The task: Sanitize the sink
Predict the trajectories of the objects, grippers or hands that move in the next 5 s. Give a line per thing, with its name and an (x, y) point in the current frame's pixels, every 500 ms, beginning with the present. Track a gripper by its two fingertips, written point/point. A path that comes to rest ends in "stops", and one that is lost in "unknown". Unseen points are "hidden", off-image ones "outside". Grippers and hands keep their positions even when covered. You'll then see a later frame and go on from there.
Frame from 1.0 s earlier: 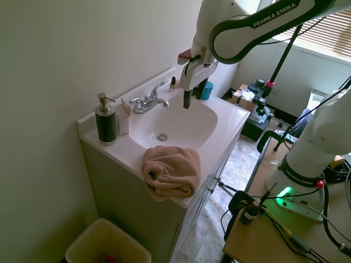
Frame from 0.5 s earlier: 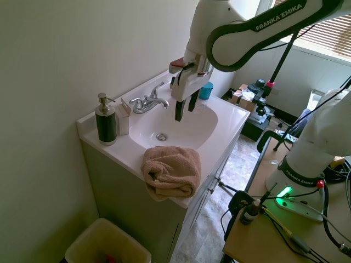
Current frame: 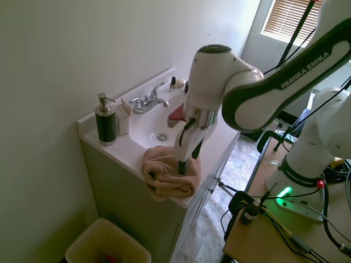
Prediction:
folded tan towel: (171, 172) (169, 172) (168, 171) (167, 170) (167, 167) (171, 150) (180, 142) (188, 135) (188, 124) (182, 125) (175, 128)
gripper: (194, 159)/(183, 175) (186, 160)/(173, 175) (183, 161)/(171, 177) (181, 160)/(169, 176) (179, 160)/(171, 169) (180, 149)/(176, 151) (182, 150)/(179, 151) (195, 130)/(193, 132) (191, 121)/(189, 123) (186, 124)/(184, 126) (179, 130)/(178, 132)

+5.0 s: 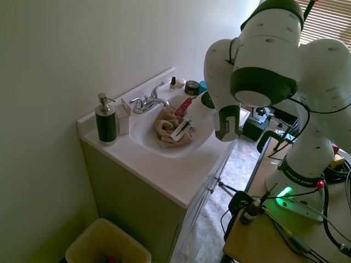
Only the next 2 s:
folded tan towel: (175, 128) (166, 137) (163, 141) (165, 144) (167, 149)
gripper: (179, 130)/(178, 132) (171, 139)/(169, 141) (165, 149)/(163, 150) (172, 152)/(170, 153) (176, 148)/(174, 150)

